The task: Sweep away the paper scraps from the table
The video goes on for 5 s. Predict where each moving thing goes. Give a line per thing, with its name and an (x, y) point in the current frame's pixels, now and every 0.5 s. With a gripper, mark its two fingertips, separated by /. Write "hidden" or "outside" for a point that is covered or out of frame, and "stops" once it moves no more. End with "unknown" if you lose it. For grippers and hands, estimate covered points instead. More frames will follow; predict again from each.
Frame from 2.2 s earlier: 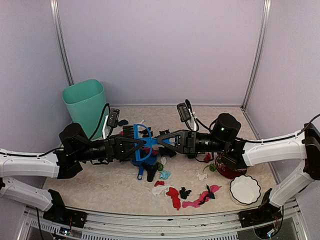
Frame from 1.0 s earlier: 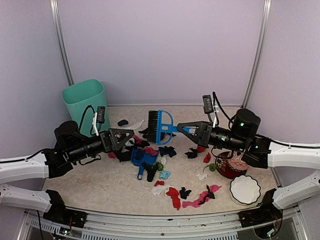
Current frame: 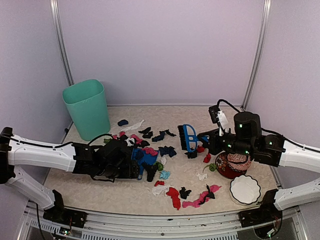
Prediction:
blue hand brush: (193, 138) (193, 138) (194, 138) (194, 139) (181, 146) (165, 155) (151, 161) (155, 158) (160, 151) (153, 142) (132, 134)
blue dustpan: (144, 160) (144, 160) (144, 160) hidden hidden (139, 161) (137, 162) (133, 163) (130, 164) (120, 165) (108, 165)
long black paper scrap: (150, 171) (150, 171) (150, 171) (150, 171) (149, 173) (147, 175) (143, 178) (141, 179) stops
crumpled pink paper scrap: (150, 151) (150, 151) (150, 151) (151, 151) (149, 151) (146, 152) (143, 155) (139, 156) (137, 157) (127, 159) (116, 157)
robot's left gripper: (123, 170)/(139, 170) (129, 172)/(144, 174) (133, 174)/(145, 176) (138, 173)/(141, 174) (137, 173)/(140, 174) (131, 176)/(134, 177) (125, 179)/(128, 180) (123, 176)/(126, 177) (115, 178)/(118, 179) (103, 179)/(106, 181) (91, 180)/(94, 181)
robot's right gripper: (199, 136)/(199, 136) (200, 135)/(201, 135) (202, 137)/(202, 136) (202, 138)/(202, 137) (199, 140)/(200, 140) (176, 151)/(176, 151) (153, 160)/(154, 159) (162, 155)/(162, 155) (168, 147)/(169, 147) (160, 140)/(160, 140) (139, 130)/(139, 130)

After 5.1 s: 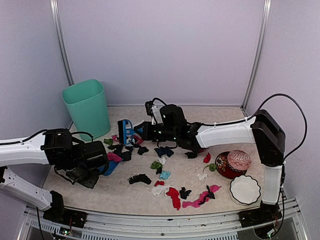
blue hand brush: (129, 132) (113, 132) (116, 146) (141, 149) (162, 144) (160, 118) (147, 105) (133, 109) (131, 118) (133, 128) (142, 144)
blue dustpan: (106, 165) (102, 167) (102, 169) (106, 168) (114, 163) (114, 151) (111, 136) (107, 127) (108, 126) stops
navy paper scrap: (123, 122) (123, 122) (123, 122) (123, 122) (123, 122) (123, 122) (123, 122) (123, 122) (124, 124) (126, 126) (134, 142)
crumpled pink paper scrap: (114, 157) (110, 159) (109, 161) (114, 160) (122, 154) (121, 142) (117, 126) (113, 116) (112, 116) (111, 116) (108, 116)
robot's left gripper: (90, 180)/(93, 181) (86, 183)/(89, 185) (85, 185)/(88, 187) (91, 183)/(94, 185) (99, 179)/(102, 180) (100, 169)/(103, 169) (101, 156)/(104, 157) (99, 149)/(102, 148) (99, 149)/(102, 149) (99, 149)/(102, 149) (98, 147)/(101, 147)
robot's right gripper: (135, 129)/(136, 129) (118, 129)/(119, 129) (122, 146)/(123, 147) (151, 147)/(152, 148) (170, 143)/(170, 143) (168, 115)/(168, 115) (152, 104)/(153, 104) (139, 112)/(139, 112) (133, 122)/(133, 121) (137, 133)/(137, 132) (147, 146)/(147, 145)

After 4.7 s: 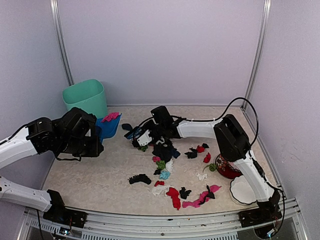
blue hand brush: (134, 132) (149, 137) (173, 123) (206, 135) (207, 146) (204, 141) (216, 153) (209, 163) (207, 158) (218, 178) (211, 192)
blue dustpan: (107, 127) (107, 125) (113, 128) (122, 136) (128, 143) (130, 145) (131, 145) (132, 145) stops
navy paper scrap: (127, 127) (134, 143) (134, 145) (134, 145) hidden hidden hidden hidden hidden hidden hidden
green paper scrap: (212, 167) (212, 167) (212, 167) (212, 167) (212, 167) (212, 167) (212, 167) hidden (198, 166) stops
crumpled pink paper scrap: (110, 116) (108, 118) (112, 122) (121, 130) (127, 137) (129, 140) (130, 140) (131, 140) stops
robot's left gripper: (99, 149)/(102, 148) (98, 146)/(101, 146) (103, 149)/(106, 149) (112, 154)/(115, 154) (118, 163)/(120, 164) (119, 163)/(121, 164) (119, 163)/(122, 164) (119, 164)/(122, 165) stops
robot's right gripper: (140, 136)/(140, 135) (152, 143)/(152, 142) (177, 123)/(177, 122) (211, 133)/(212, 133) (208, 146)/(209, 145) (201, 139)/(201, 139) (220, 142)/(221, 142) (218, 161)/(219, 161) (207, 151)/(208, 151) (226, 168)/(226, 168) (219, 185)/(220, 185)

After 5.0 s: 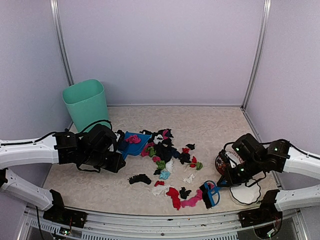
blue hand brush: (211, 193) (199, 174) (195, 162) (179, 195) (179, 164) (165, 162) (158, 163) (153, 162) (172, 140) (186, 129) (175, 140)
blue dustpan: (134, 144) (134, 144) (132, 145) (130, 145) (125, 146) (122, 144) (120, 144) (119, 145) (130, 161) (138, 173) (144, 173)
light blue paper scrap: (165, 175) (165, 175) (165, 175) (165, 175) (163, 168) (162, 168) (164, 167) (165, 166) (167, 166) stops
long pink paper scrap: (197, 197) (186, 180) (184, 180) (183, 179) (189, 170) (186, 173) stops
large red paper scrap: (174, 197) (174, 197) (174, 197) (174, 197) (176, 171) (173, 168) (168, 170) (163, 171) (170, 161) (173, 157) (172, 159)
white paper scrap: (160, 190) (160, 190) (160, 190) (160, 190) (170, 177) stops
long black paper scrap: (140, 179) (140, 179) (140, 179) (140, 179) (140, 179) (140, 179) (143, 172) (146, 165) (157, 155) (162, 151) (160, 155)
crumpled pink paper scrap: (133, 139) (133, 139) (131, 140) (128, 140) (124, 141) (121, 139) (119, 139) (117, 140) (129, 156) (137, 168) (141, 171)
robot's left gripper: (121, 163)/(124, 164) (121, 163)/(124, 164) (119, 163)/(122, 164) (117, 164)/(120, 164) (114, 165)/(116, 166) (112, 163)/(115, 164) (110, 160)/(113, 160) (109, 165)/(111, 165) (118, 179)/(121, 180) (122, 187)/(125, 189) (129, 188)/(131, 190)
robot's right gripper: (218, 185)/(219, 185) (205, 169)/(205, 169) (205, 153)/(205, 153) (184, 188)/(184, 188) (181, 160)/(182, 159) (171, 156)/(171, 155) (143, 170)/(143, 170) (159, 156)/(160, 156) (179, 128)/(180, 128) (190, 125)/(190, 125) (184, 134)/(184, 134)

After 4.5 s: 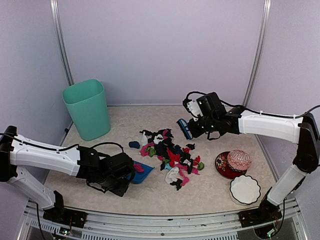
blue hand brush: (186, 128) (176, 139) (165, 150) (160, 156) (162, 152) (180, 143) (194, 140) (195, 142) (195, 141) (194, 141) (193, 142)
blue dustpan: (138, 173) (143, 173) (149, 173) (151, 171) (151, 170) (148, 165) (142, 159) (134, 145) (128, 124) (111, 106) (94, 88)
light blue paper scrap: (168, 166) (169, 166) (169, 166) (168, 171) (166, 175) (163, 171) (158, 165) (156, 167) stops
large red paper scrap: (173, 157) (172, 159) (172, 160) (171, 164) (171, 166) stops
long black paper scrap: (162, 151) (160, 154) (157, 158) (155, 161) (154, 160) (152, 157) (147, 149) (138, 137) (129, 113) (112, 94) (95, 75)
crumpled pink paper scrap: (137, 167) (141, 170) (146, 173) (147, 173) (146, 172) hidden hidden hidden (122, 122) (106, 106) (89, 88)
robot's left gripper: (122, 187)/(125, 189) (129, 188)/(131, 190) (133, 186)/(135, 188) (135, 184)/(138, 186) (137, 183)/(139, 184) (137, 182)/(140, 183) (130, 174)/(133, 175) (122, 162)/(124, 163) (115, 141)/(118, 142) (103, 118)/(106, 118) (88, 104)/(90, 103)
robot's right gripper: (190, 125)/(190, 125) (184, 134)/(184, 134) (170, 146)/(171, 145) (162, 154)/(162, 153) (166, 147)/(166, 147) (189, 133)/(190, 132) (198, 138)/(199, 137) (199, 139)/(200, 139) (200, 139)/(200, 138) (198, 138)/(199, 138) (197, 140)/(198, 139)

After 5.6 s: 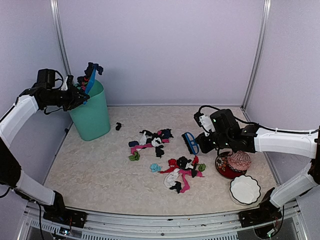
blue hand brush: (192, 143) (191, 143) (191, 143) (184, 139) (168, 120) (144, 121) (126, 119) (123, 121) (128, 127) (151, 131) (167, 122)
blue dustpan: (90, 83) (86, 78) (85, 78) (81, 63) (82, 68) (82, 82) (82, 93) (84, 96) (84, 97) (84, 98) (86, 99)
robot's left gripper: (87, 99)/(88, 97) (87, 94)/(87, 92) (87, 90)/(86, 87) (84, 81)/(83, 78) (84, 89)/(85, 87) (82, 104)/(83, 103) (80, 114)/(82, 112) (81, 117)/(83, 116) (81, 118)/(83, 117) (81, 119)/(83, 118) (82, 121)/(83, 120)
robot's right gripper: (197, 140)/(197, 140) (196, 140)/(197, 139) (195, 140)/(196, 140) (191, 137)/(192, 137) (176, 118)/(176, 118) (154, 122)/(155, 122) (133, 119)/(133, 119) (130, 122)/(130, 122) (134, 127)/(134, 127) (157, 129)/(157, 129) (177, 126)/(178, 126)

